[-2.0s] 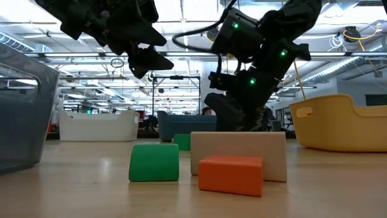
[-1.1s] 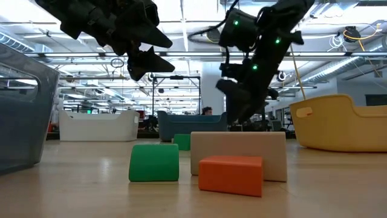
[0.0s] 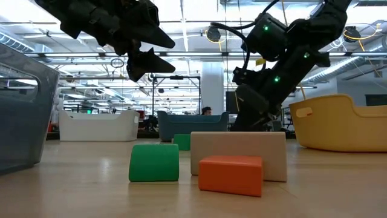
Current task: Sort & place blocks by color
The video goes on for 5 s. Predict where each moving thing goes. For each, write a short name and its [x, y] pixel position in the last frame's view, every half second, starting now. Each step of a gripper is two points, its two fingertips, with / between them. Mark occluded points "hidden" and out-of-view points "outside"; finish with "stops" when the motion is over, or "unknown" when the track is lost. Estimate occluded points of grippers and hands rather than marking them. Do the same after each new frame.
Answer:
blue block: hidden hidden hidden hidden hidden [224, 102] [205, 32] [204, 7] [204, 3] [203, 2] [201, 1]
robot's left gripper: [174, 70]/[173, 47] [174, 71]/[174, 48] [174, 71]/[174, 48] [174, 71]/[175, 46] [184, 58]/[185, 34] [181, 60]/[180, 43] [182, 37]/[182, 23] [186, 9]/[182, 3] outside outside outside
robot's right gripper: [233, 133]/[240, 133] [223, 125]/[234, 129] [227, 136]/[239, 138] [227, 137]/[234, 138] [228, 137]/[233, 139] [221, 96]/[224, 99] [205, 18]/[206, 27] outside/[207, 7] outside/[208, 5] outside/[206, 3] outside/[205, 3]

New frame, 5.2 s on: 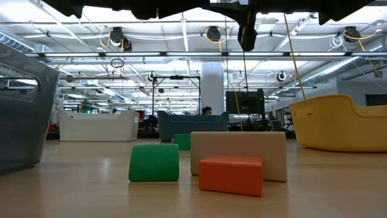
robot's left gripper: outside/[208, 0] outside outside outside outside outside outside outside outside outside/[208, 1] outside
robot's right gripper: outside/[205, 3] outside/[206, 4] outside/[205, 6] outside/[206, 10] outside/[206, 11] outside/[206, 12] outside/[205, 14] outside/[204, 11] outside/[204, 10] outside/[204, 9] outside/[203, 3]

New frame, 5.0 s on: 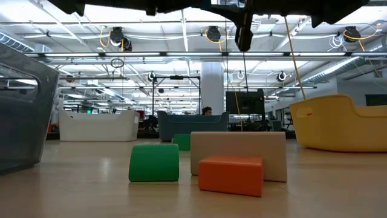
blue block: [201, 1] [206, 11] [207, 7] [207, 4] [208, 3] [209, 1] [210, 0] [210, 0] [210, 0] [193, 0] [150, 0]
robot's left gripper: outside outside [197, 0]/outside outside [198, 0]/outside [198, 2]/outside outside outside outside outside [186, 11]/outside
robot's right gripper: outside/[203, 3] [210, 4]/[209, 13] outside/[208, 0] outside/[208, 0] outside/[208, 0] outside outside outside outside outside/[225, 5] [233, 10]/[233, 30]

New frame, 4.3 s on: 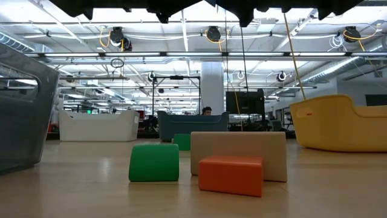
blue block: [210, 0] [167, 0] [125, 1] hidden hidden hidden hidden hidden hidden hidden hidden
green triangular block: [186, 142] [186, 142] [186, 142] [186, 142] [186, 142] [186, 142] [186, 142] [186, 142] [186, 142] [189, 143] [198, 127]
robot's left gripper: outside [199, 9]/outside [131, 1]/outside outside outside [72, 48]/[59, 5] [150, 79]/[156, 62] [176, 120]/[189, 108] [174, 142]/[190, 133] [185, 145]/[201, 139] [193, 141]/[202, 136]
robot's right gripper: outside [238, 2]/[236, 22] [225, 12]/[224, 36] [219, 7]/[215, 32] [216, 28]/[213, 50] [214, 35]/[211, 52] [229, 26]/[225, 43] [244, 44]/[241, 59] [246, 49]/[244, 63] [247, 49]/[244, 64] [248, 52]/[246, 66]

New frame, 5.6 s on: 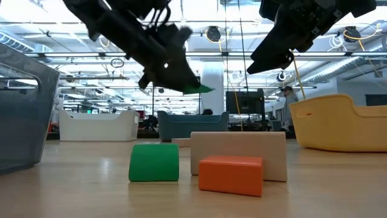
green triangular block: [197, 88] [179, 99] hidden hidden hidden hidden hidden hidden hidden hidden hidden
flat tan block: [185, 142] [185, 142] [185, 142] [185, 142] [185, 142] [185, 142] [185, 142] [185, 133] [186, 85] [157, 85] [124, 98]
robot's left gripper: [192, 91]/[199, 86] [177, 100]/[186, 97] [188, 97]/[195, 92] [196, 95]/[201, 89] [179, 115]/[185, 111] [180, 134]/[189, 133] [179, 144]/[187, 145] [183, 137]/[188, 136] [186, 85]/[191, 81] [151, 80]/[156, 79] [117, 98]/[122, 100]

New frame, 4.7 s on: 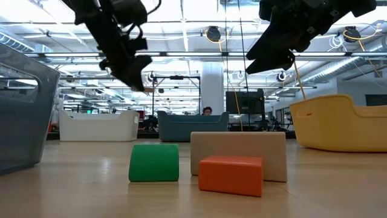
flat tan block: [143, 90] [111, 103] hidden hidden hidden hidden hidden hidden hidden hidden hidden
gray plastic bin: [23, 109] [23, 109] [23, 109] [23, 109] [23, 109] [23, 109] [23, 109] [23, 109] [22, 110] [18, 112] [13, 115]
robot's left gripper: [137, 89]/[142, 90] [106, 102]/[111, 105] [96, 102]/[107, 108] [115, 103]/[121, 104] [144, 63]/[143, 48] [148, 38]/[139, 8] [152, 84]/[133, 65] [166, 122]/[141, 121] [168, 114]/[130, 117] [185, 125]/[137, 133] [179, 131]/[131, 138]

